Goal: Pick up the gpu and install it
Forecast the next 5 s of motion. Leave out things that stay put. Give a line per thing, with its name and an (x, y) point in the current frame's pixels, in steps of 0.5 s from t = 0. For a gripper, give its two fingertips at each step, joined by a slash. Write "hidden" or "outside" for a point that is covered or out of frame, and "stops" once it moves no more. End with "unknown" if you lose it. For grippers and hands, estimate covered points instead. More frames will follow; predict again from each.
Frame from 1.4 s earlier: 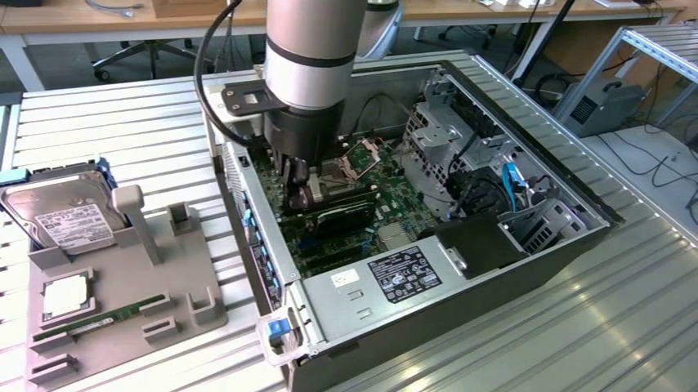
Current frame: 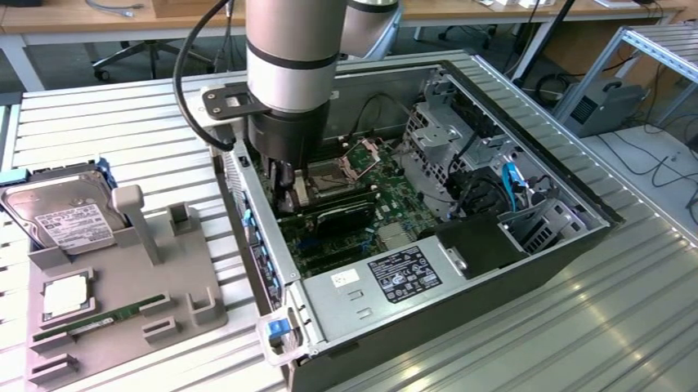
gripper: (281, 213)/(281, 214) (279, 214)/(279, 214) (279, 214)/(279, 215) (276, 215)/(277, 215) (276, 215)/(276, 215) (276, 215)/(276, 216) (278, 215)/(278, 215) (283, 213)/(283, 214) (290, 212)/(290, 213) (297, 211)/(298, 211) (303, 211)/(303, 211)

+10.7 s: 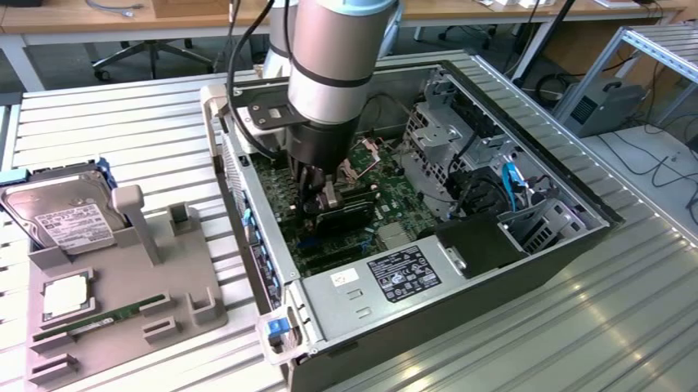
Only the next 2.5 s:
gripper: (304, 213)/(304, 213) (308, 209)/(308, 209) (320, 206)/(320, 206) (333, 202)/(333, 202) (341, 200)/(341, 200) (349, 197)/(349, 198)

